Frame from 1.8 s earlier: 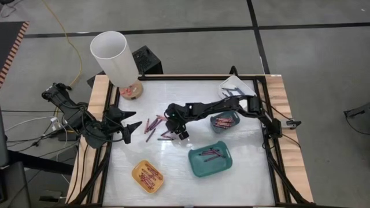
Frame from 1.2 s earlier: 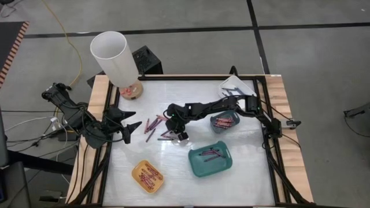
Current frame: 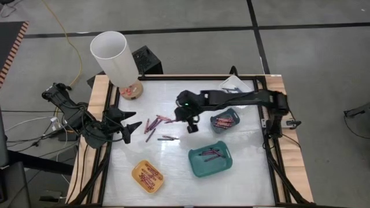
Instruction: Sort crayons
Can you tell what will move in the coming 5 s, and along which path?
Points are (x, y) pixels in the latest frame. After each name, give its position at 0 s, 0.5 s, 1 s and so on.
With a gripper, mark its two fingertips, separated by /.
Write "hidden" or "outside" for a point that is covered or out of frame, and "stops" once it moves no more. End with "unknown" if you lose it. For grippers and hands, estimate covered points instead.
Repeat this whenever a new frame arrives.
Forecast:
purple crayon: (173, 121) hidden hidden hidden (206, 154) stops
robot's right gripper: (176, 120)/(176, 120) (202, 141)/(202, 141) (212, 154)/(212, 154) (209, 157)/(209, 157) (209, 156)/(209, 155) (206, 159)/(205, 154) (184, 139)/(184, 133) (174, 127)/(174, 122) (165, 134)/(165, 130) (161, 139)/(161, 134) (162, 136)/(162, 131)

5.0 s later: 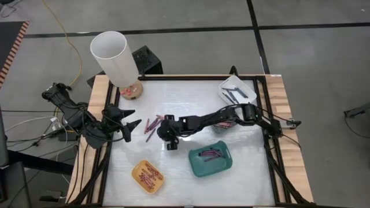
red crayon: hidden (176, 133) hidden hidden hidden hidden hidden hidden hidden hidden (224, 122)
robot's right gripper: (162, 136)/(162, 131) (167, 129)/(166, 125) (175, 122)/(175, 118) (175, 125)/(175, 121) (176, 127)/(176, 123) (176, 126)/(176, 125) (185, 129)/(185, 129) (217, 117)/(217, 117) (232, 107)/(232, 107) (226, 119)/(226, 119) (225, 120)/(225, 119)

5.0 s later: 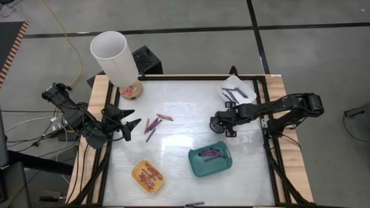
robot's left gripper: (136, 111)/(141, 119) (136, 111)/(141, 119) (136, 111)/(142, 120) (138, 114)/(143, 122) (141, 120)/(146, 129) stops
robot's right gripper: (225, 120)/(225, 119) (220, 121)/(220, 118) (211, 159)/(211, 155) (210, 190)/(209, 186) (210, 200)/(209, 196) (209, 201)/(208, 196) (204, 203)/(203, 194) (203, 207)/(202, 199) (202, 207)/(201, 200) (202, 206)/(200, 199) (203, 203)/(202, 198)

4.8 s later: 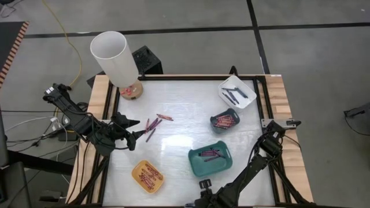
dark gray crayon: (195, 204) (195, 203) (194, 202) (191, 197) (190, 181) (191, 155) (193, 132) hidden hidden hidden hidden
robot's right gripper: (203, 204)/(201, 198) (203, 201)/(202, 199) (202, 199)/(202, 199) (201, 194)/(201, 194) (200, 180)/(200, 180) (204, 160)/(204, 160) (206, 122)/(206, 122) (213, 77)/(213, 77) (238, 81)/(238, 81) (242, 95)/(242, 95) (237, 98)/(237, 98)

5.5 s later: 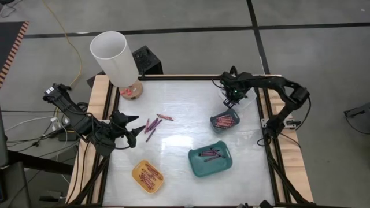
pink crayon: (147, 126) (147, 126) (147, 126) (147, 126) (147, 126) (147, 126) (147, 126) (147, 126) (144, 125) (139, 122) (135, 122)
robot's right gripper: (237, 100)/(238, 99) (230, 88)/(231, 86) (196, 95)/(197, 93) (174, 113)/(174, 109) (162, 124)/(161, 118) (158, 123)/(156, 118) (159, 123)/(158, 118) (162, 126)/(160, 121) (164, 125)/(163, 123) stops

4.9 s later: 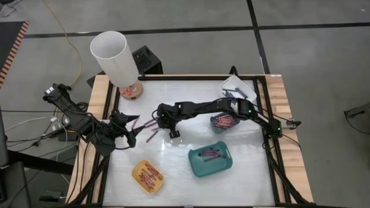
dark purple crayon: (152, 136) (156, 140) (158, 142) (160, 144) stops
purple crayon: (159, 128) (164, 124) (170, 128) (176, 132) (179, 135) (180, 136) hidden hidden hidden hidden hidden
robot's left gripper: (140, 117)/(146, 126) (137, 114)/(143, 119) (127, 114)/(127, 114) (118, 117)/(118, 117) (122, 118)/(122, 118) (133, 124)/(133, 124) (140, 129)/(140, 129) (136, 118)/(136, 118) (130, 120)/(130, 120) (144, 127)/(144, 127) (137, 116)/(137, 116)
robot's right gripper: (164, 126)/(164, 126) (170, 122)/(170, 122) (180, 120)/(180, 120) (186, 129)/(185, 129) (187, 131)/(187, 131) (189, 132)/(189, 132) (199, 132)/(199, 131) stops

